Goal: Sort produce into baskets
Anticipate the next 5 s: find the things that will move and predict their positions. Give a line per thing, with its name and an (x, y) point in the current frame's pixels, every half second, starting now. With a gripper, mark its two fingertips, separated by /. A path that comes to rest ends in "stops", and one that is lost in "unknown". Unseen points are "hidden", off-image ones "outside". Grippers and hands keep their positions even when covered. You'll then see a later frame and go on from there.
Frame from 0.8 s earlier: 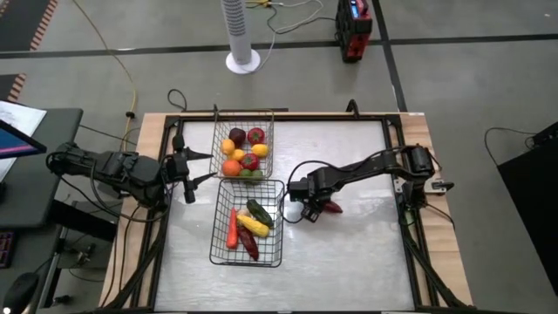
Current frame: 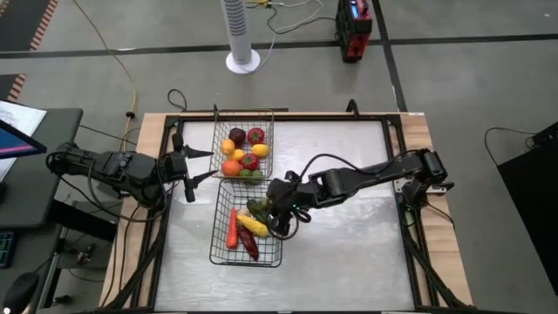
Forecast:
dark red pepper: (296, 214) (282, 214) (268, 214) stops
robot's left gripper: (215, 154)/(218, 170) (215, 154)/(218, 169) (207, 150)/(211, 166) (201, 145)/(206, 160) (180, 135)/(187, 148) (188, 143)/(193, 156) (199, 158)/(202, 171) (209, 173)/(209, 187) (212, 191)/(209, 206) (216, 191)/(214, 205) (217, 192)/(215, 206)
robot's right gripper: (266, 209)/(270, 199) (252, 210)/(255, 196) (271, 186)/(276, 172) (303, 161)/(309, 148) (336, 146)/(342, 135) (354, 137)/(361, 126) (354, 152)/(359, 142) (354, 166)/(359, 155) stops

